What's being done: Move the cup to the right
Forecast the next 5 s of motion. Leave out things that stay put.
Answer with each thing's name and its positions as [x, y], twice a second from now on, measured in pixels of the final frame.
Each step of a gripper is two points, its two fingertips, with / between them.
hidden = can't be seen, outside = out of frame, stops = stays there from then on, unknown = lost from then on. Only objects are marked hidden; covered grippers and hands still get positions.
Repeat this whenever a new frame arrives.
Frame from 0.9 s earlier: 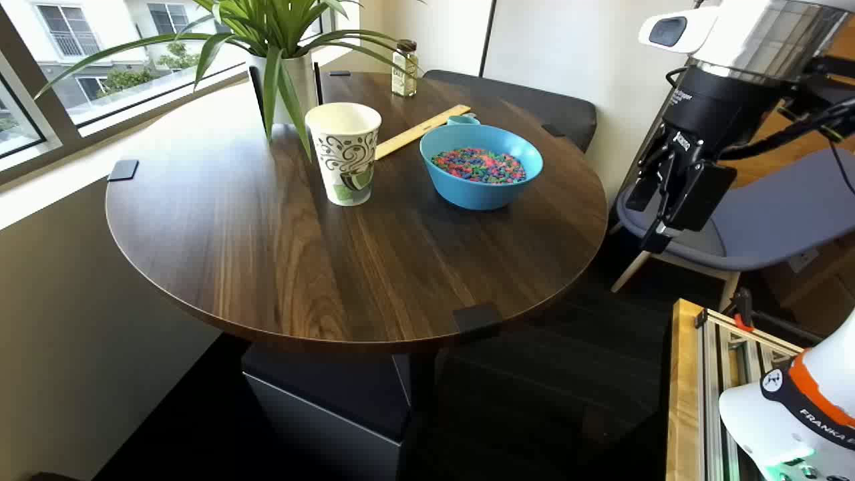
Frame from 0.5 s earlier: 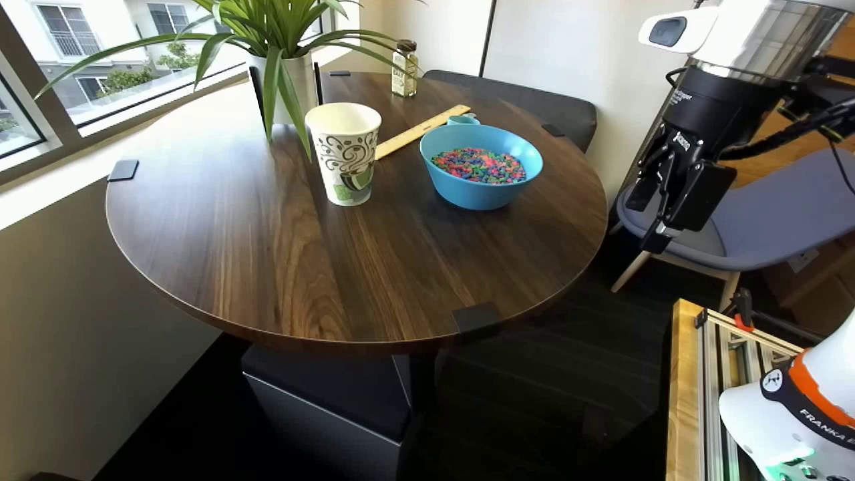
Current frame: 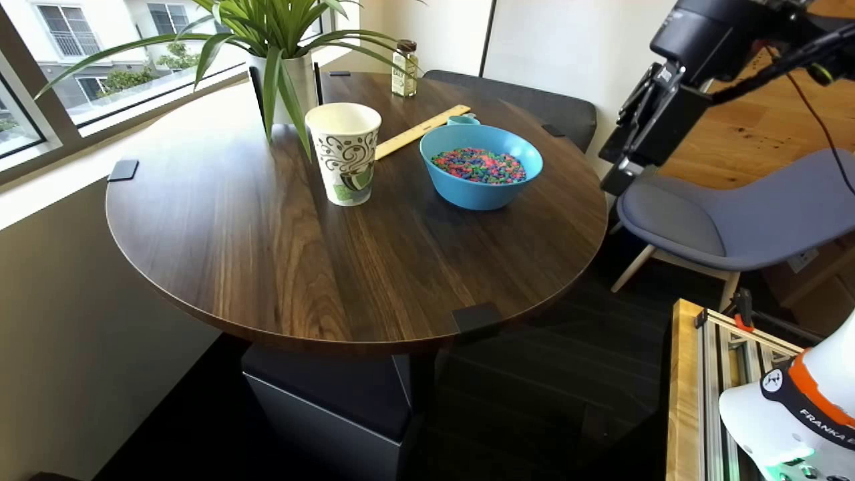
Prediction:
white patterned paper cup: [346, 152] [346, 152] [346, 152] [346, 152] [348, 148] [362, 113] [376, 78] [497, 4] [528, 11] [513, 21] [485, 37]
gripper: [605, 162]/[609, 193] [517, 103]/[480, 114] [435, 89]/[375, 85] [443, 96]/[382, 90] [409, 127]/[362, 122] [378, 139]/[366, 138] [385, 89]/[382, 89] outside [551, 9]/[549, 8] [539, 12]/[537, 11] [501, 25]/[499, 24]

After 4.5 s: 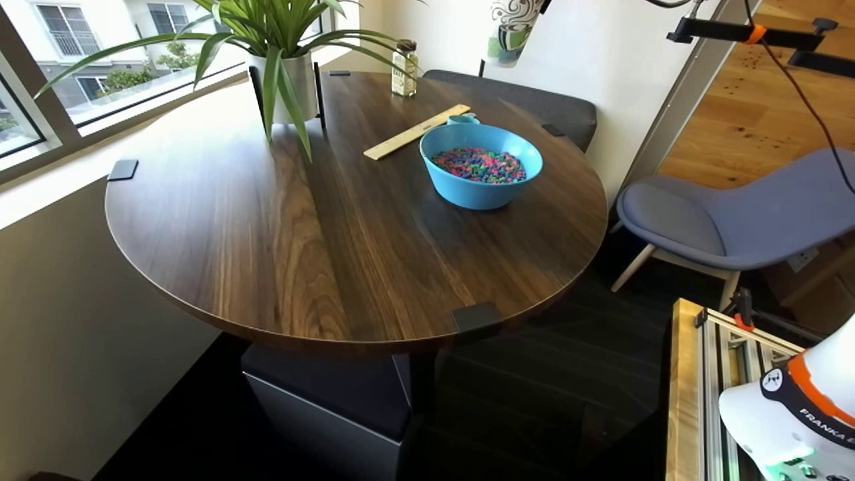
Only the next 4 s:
white patterned paper cup: [514, 20] [487, 36] [459, 52] [435, 68] [429, 77] stops
gripper: [541, 12]/[539, 11] [504, 21]/[503, 20] [455, 51]/[454, 50] [459, 63]/[458, 63] [450, 70]/[448, 69] [447, 70]/[445, 69] [455, 68]/[436, 60] outside outside

